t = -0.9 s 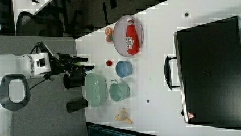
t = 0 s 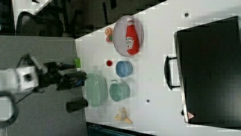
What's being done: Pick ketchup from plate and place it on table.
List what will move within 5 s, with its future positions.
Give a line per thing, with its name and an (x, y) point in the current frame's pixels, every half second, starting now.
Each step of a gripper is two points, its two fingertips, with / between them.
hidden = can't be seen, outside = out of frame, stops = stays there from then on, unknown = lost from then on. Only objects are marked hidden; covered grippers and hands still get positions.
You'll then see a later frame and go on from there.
red ketchup bottle: (132, 39) (132, 39) (132, 39) (132, 39) (132, 39) (132, 38) (129, 38) (115, 40) (101, 41) (108, 53) (120, 66)
robot gripper: (86, 79)/(77, 66) (115, 69)/(105, 61) (127, 60)/(116, 54) (133, 51)/(121, 47) (138, 43)/(126, 40) (139, 40)/(128, 38) (135, 39)/(126, 37) (122, 41)/(112, 38) (109, 43)/(98, 40) (116, 55)/(105, 52) (128, 69)/(117, 66)

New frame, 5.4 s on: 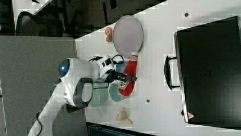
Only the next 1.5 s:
red ketchup bottle: (129, 76) (136, 77) (143, 78) (146, 78)
robot gripper: (137, 79)/(126, 76) (139, 78)/(128, 75) (142, 77)/(131, 74) (143, 77)/(132, 73)

